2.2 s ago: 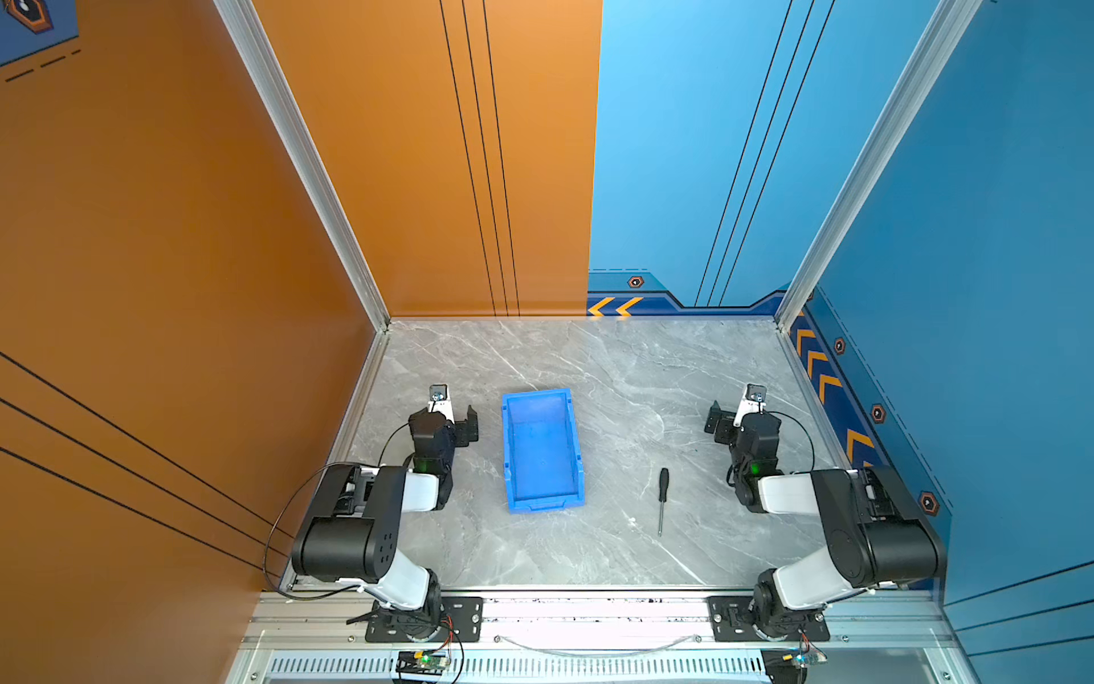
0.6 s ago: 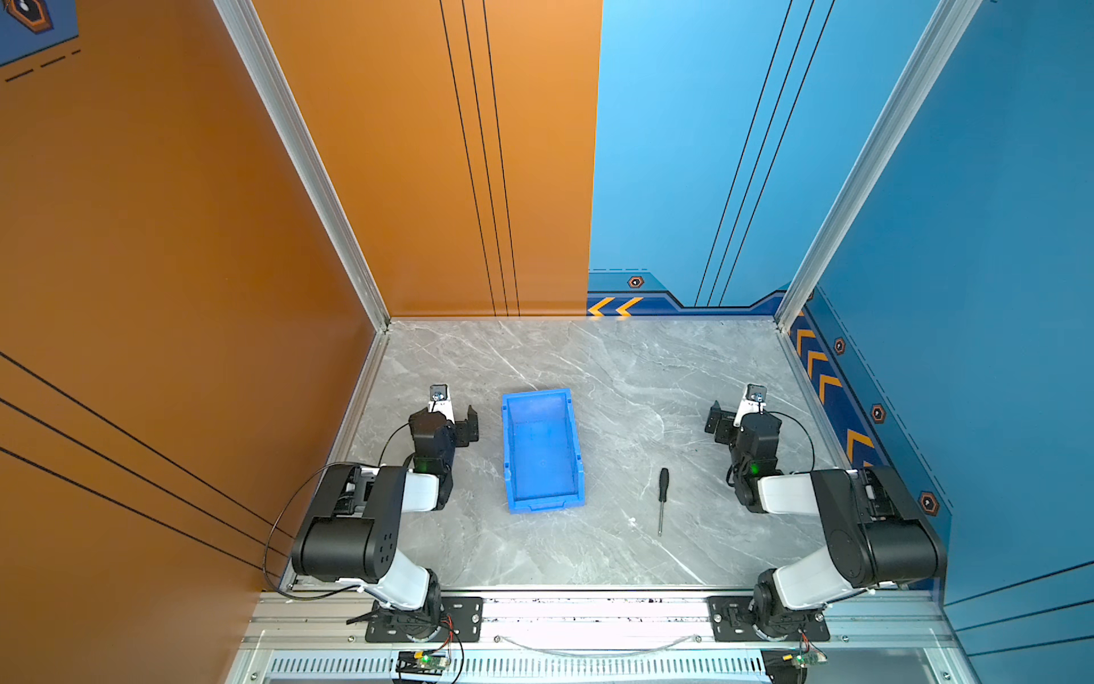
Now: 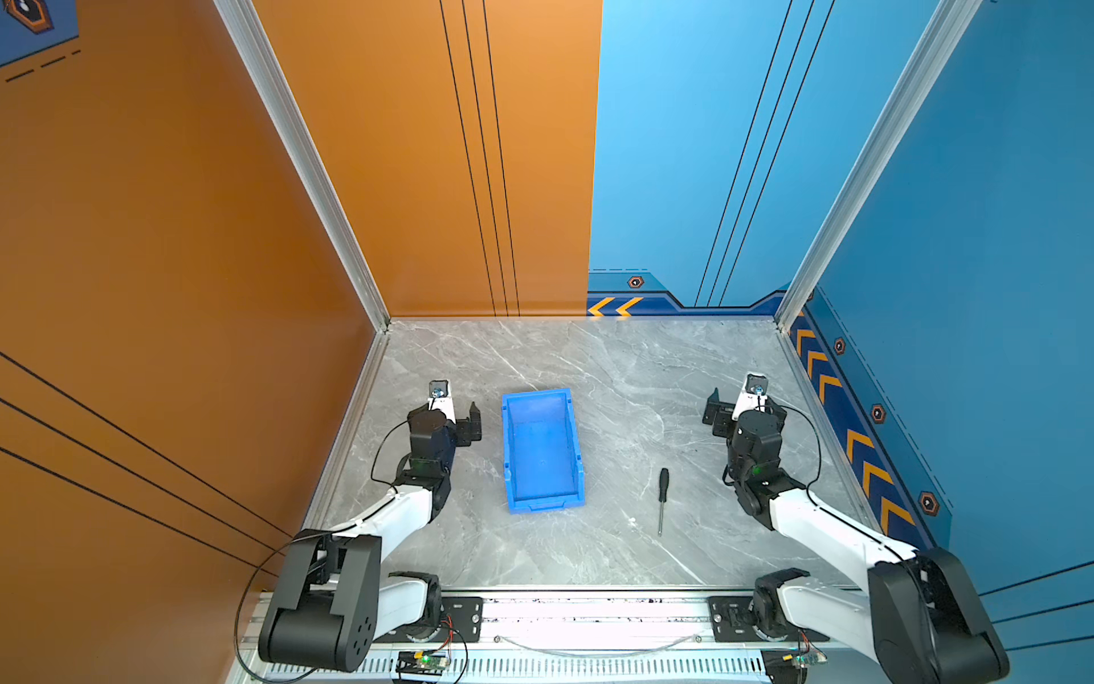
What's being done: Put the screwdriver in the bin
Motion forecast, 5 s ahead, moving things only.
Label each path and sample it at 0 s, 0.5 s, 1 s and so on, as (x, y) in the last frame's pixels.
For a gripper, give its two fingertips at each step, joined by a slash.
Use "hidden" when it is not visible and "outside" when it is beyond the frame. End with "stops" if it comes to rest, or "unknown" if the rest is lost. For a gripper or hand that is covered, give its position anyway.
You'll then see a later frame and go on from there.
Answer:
black-handled screwdriver: (663, 498) (663, 498) (663, 498) (663, 498) (663, 498) (661, 499) (650, 481) (604, 444) (557, 435) (537, 449) (539, 454)
left gripper: (426, 405)/(473, 404) (438, 402)/(486, 402) (491, 426)/(535, 442) (511, 439)/(554, 458) (509, 439)/(554, 458) (509, 442)/(554, 459) (498, 440)/(546, 453) (462, 431)/(514, 431) (437, 427)/(491, 420) (433, 431)/(488, 424) (431, 433)/(486, 427)
right gripper: (714, 390)/(764, 400) (687, 402)/(735, 409) (650, 445)/(692, 447) (647, 472)/(682, 473) (650, 485)/(673, 487) (650, 487)/(669, 487) (639, 472)/(657, 470) (593, 438)/(611, 435) (546, 429)/(563, 426) (526, 442)/(544, 438) (527, 445)/(546, 442)

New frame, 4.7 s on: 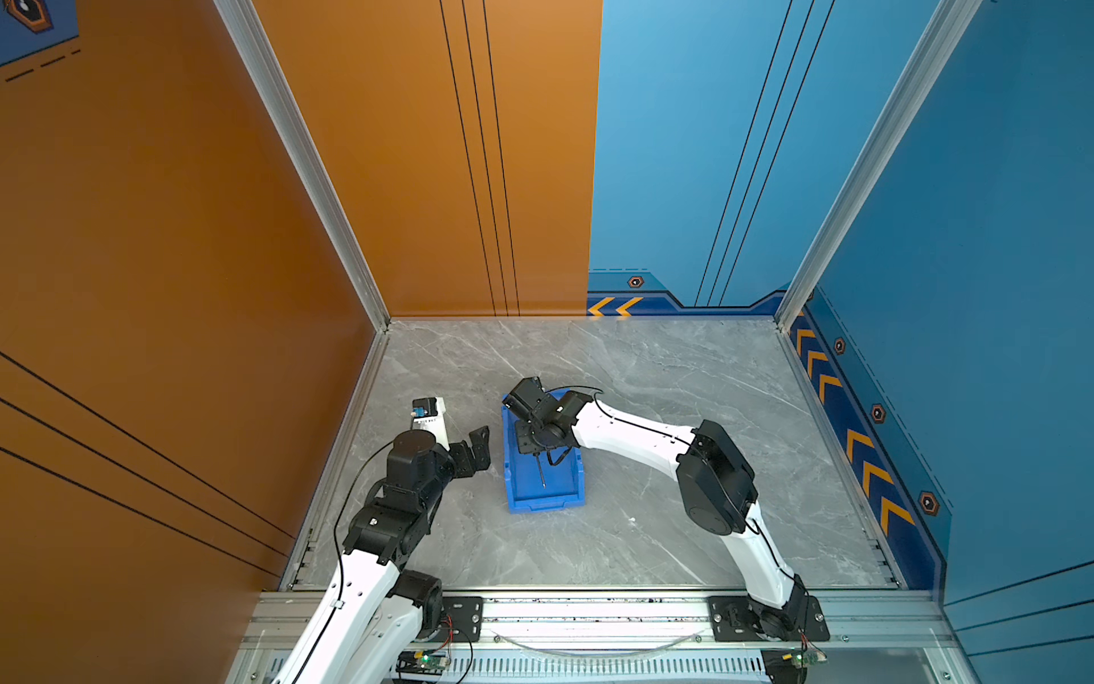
left gripper: (432, 433)/(487, 426) (430, 434)/(485, 428) (426, 434)/(480, 428) (423, 435)/(476, 428) (421, 436)/(475, 429) (419, 436)/(473, 428) (419, 434)/(472, 427) (416, 428)/(468, 423) (412, 423)/(465, 420) (414, 428)/(465, 428) (416, 434)/(464, 433)
right gripper: (527, 445)/(545, 441) (528, 446)/(546, 442) (528, 446)/(547, 443) (528, 446)/(548, 442) (527, 446)/(552, 441) (524, 442)/(554, 437) (520, 427)/(559, 422) (528, 402)/(573, 397) (609, 377)/(658, 378) (714, 393)/(768, 400) (727, 433)/(778, 442)

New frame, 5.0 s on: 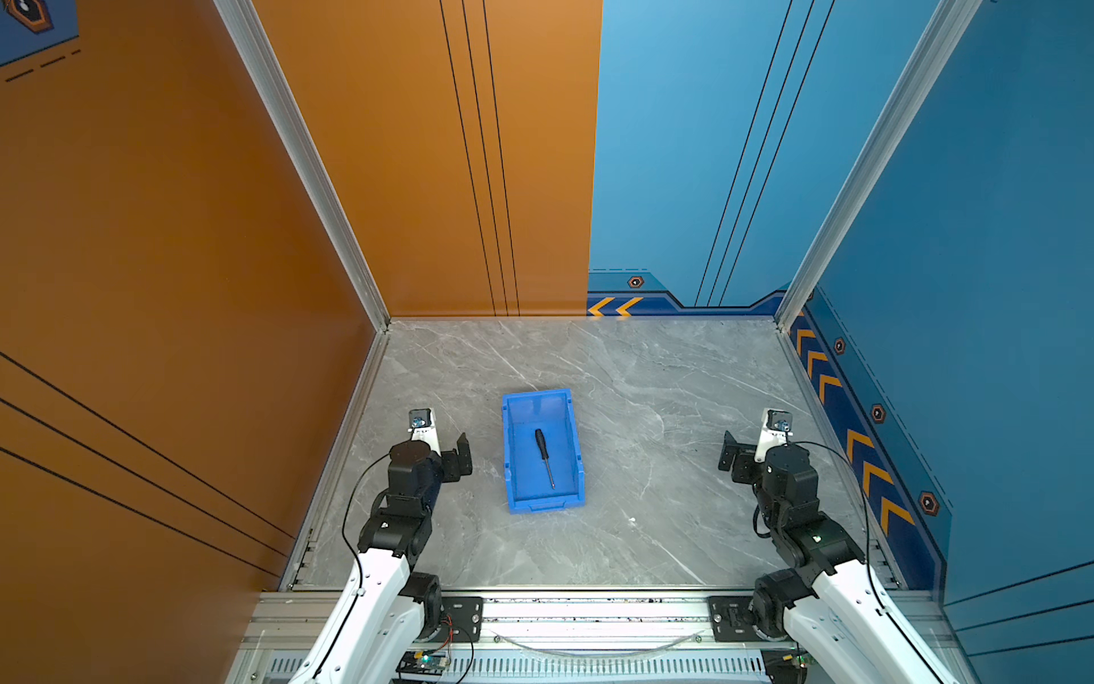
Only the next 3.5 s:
left gripper: (415, 434)/(463, 433) (422, 431)/(470, 431) (429, 428)/(475, 428) (431, 420)/(477, 420) (431, 414)/(477, 413) (431, 411)/(477, 410) stops
right gripper: (727, 433)/(778, 441) (732, 441)/(779, 453) (723, 430)/(769, 440) (720, 415)/(766, 425) (717, 411)/(763, 421) (719, 407)/(763, 420) stops

